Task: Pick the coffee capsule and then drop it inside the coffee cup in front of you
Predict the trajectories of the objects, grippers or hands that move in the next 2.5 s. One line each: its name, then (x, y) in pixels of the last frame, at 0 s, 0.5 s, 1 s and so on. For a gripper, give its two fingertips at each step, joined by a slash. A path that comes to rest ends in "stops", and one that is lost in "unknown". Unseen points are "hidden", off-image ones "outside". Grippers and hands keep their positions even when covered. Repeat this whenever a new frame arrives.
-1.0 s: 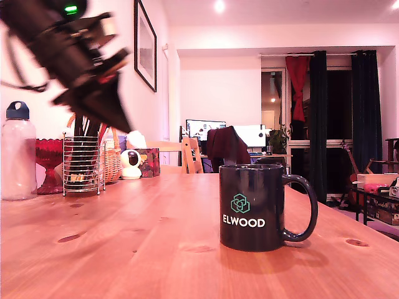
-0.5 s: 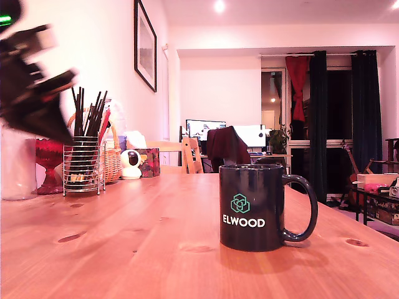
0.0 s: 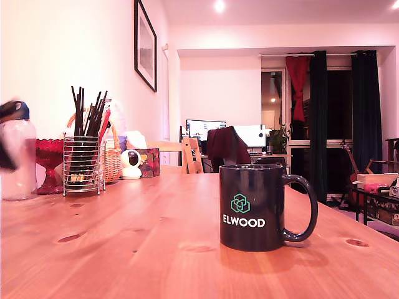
gripper: (14, 167)/(14, 167) outside outside outside outside outside

